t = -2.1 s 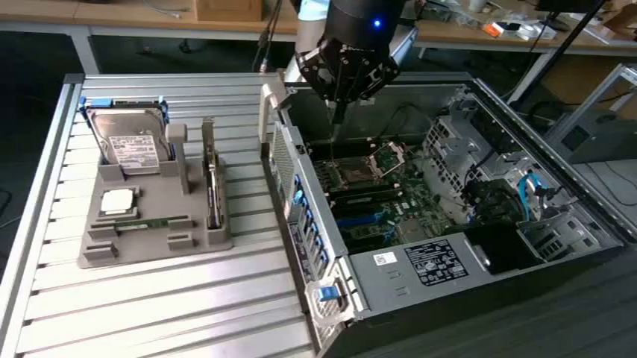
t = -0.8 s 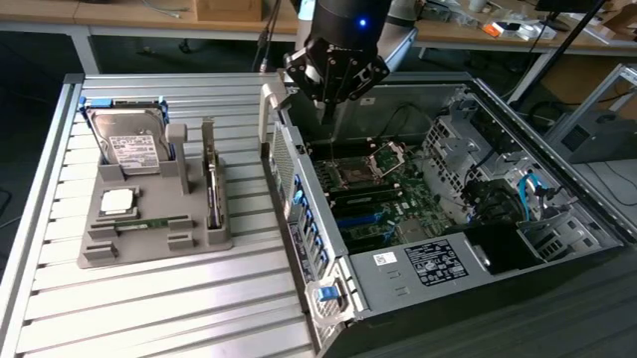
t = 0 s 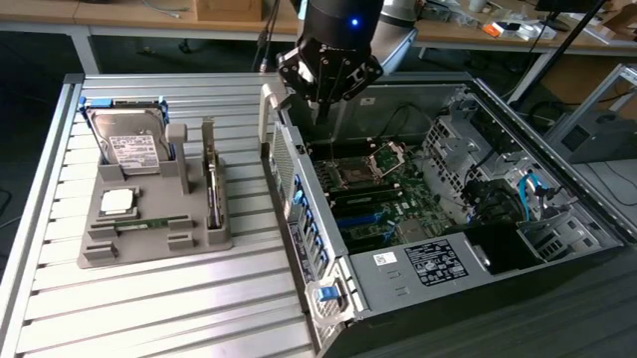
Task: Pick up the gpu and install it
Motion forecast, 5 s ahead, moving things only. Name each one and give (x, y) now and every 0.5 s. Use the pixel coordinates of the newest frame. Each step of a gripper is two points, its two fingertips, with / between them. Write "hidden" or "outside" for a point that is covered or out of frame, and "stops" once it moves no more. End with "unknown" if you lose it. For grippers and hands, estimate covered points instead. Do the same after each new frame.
gripper: (319, 119)/(319, 119) (317, 119)/(316, 119) (313, 119)/(313, 119) (310, 119)/(310, 119) (309, 120)/(308, 120) (308, 120)/(307, 120) (306, 120)/(306, 120) (305, 120)/(305, 120) stops

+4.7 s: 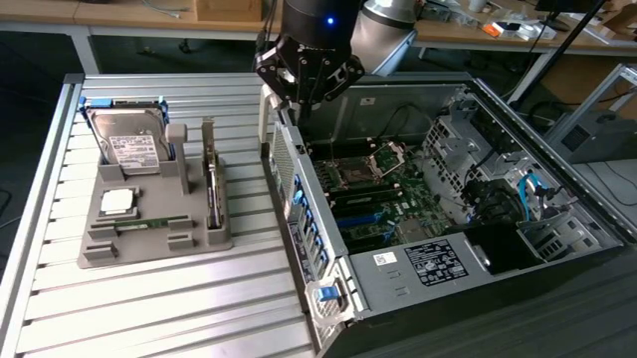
gripper: (302, 120)/(302, 120) (300, 120)/(300, 120) (298, 120)/(298, 120) (297, 120)/(296, 120) (294, 121)/(294, 121) (292, 121)/(292, 121) (290, 121)/(290, 121) (289, 121)/(288, 121) stops

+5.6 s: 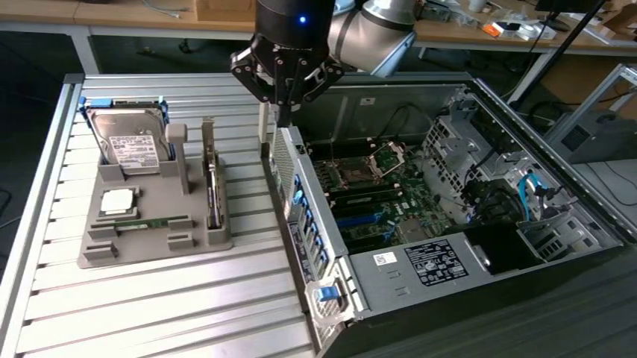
gripper: (282, 122)/(282, 122) (281, 122)/(280, 122) (279, 122)/(279, 122) (277, 122)/(277, 122) (275, 122)/(274, 122) (273, 122)/(272, 122) (271, 123)/(270, 123) (269, 123)/(268, 123) (267, 123)/(267, 123) stops

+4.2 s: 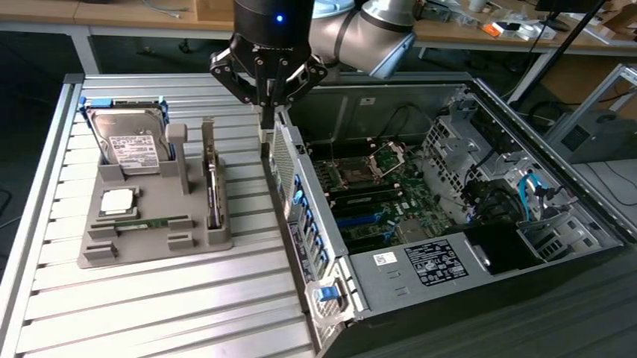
gripper: (267, 123)/(266, 123) (265, 123)/(265, 123) (263, 123)/(262, 123) (260, 124)/(260, 124) (258, 124)/(258, 124) (255, 124)/(254, 124) (253, 124)/(252, 124) (249, 125)/(249, 125) (247, 125)/(247, 125) (244, 125)/(244, 125) (242, 125)/(241, 125)

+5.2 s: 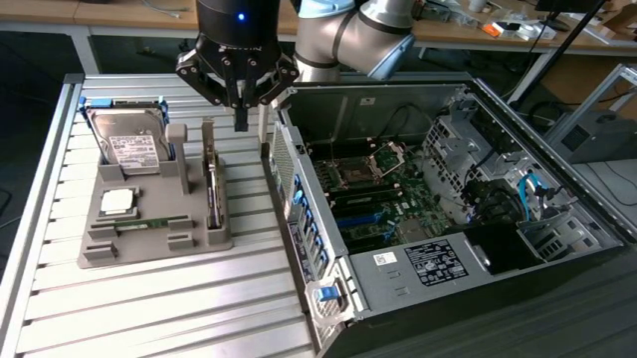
gripper: (241, 125)/(240, 125) (239, 126)/(239, 126) (236, 126)/(236, 126) (234, 126)/(233, 126) (230, 126)/(230, 126) (227, 126)/(226, 126) (221, 127)/(221, 127) (218, 127)/(217, 127) (214, 127)/(213, 127) stops

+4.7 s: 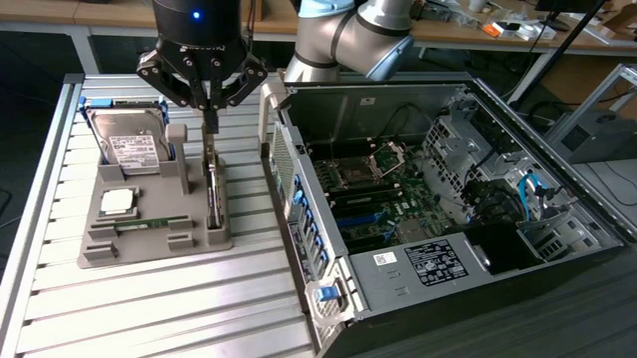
gripper: (212, 127)/(211, 127) (212, 127)/(211, 127) (218, 127)/(205, 128) (225, 127)/(197, 127) (225, 127)/(197, 127) (225, 129)/(197, 129) (225, 132)/(197, 132) stops

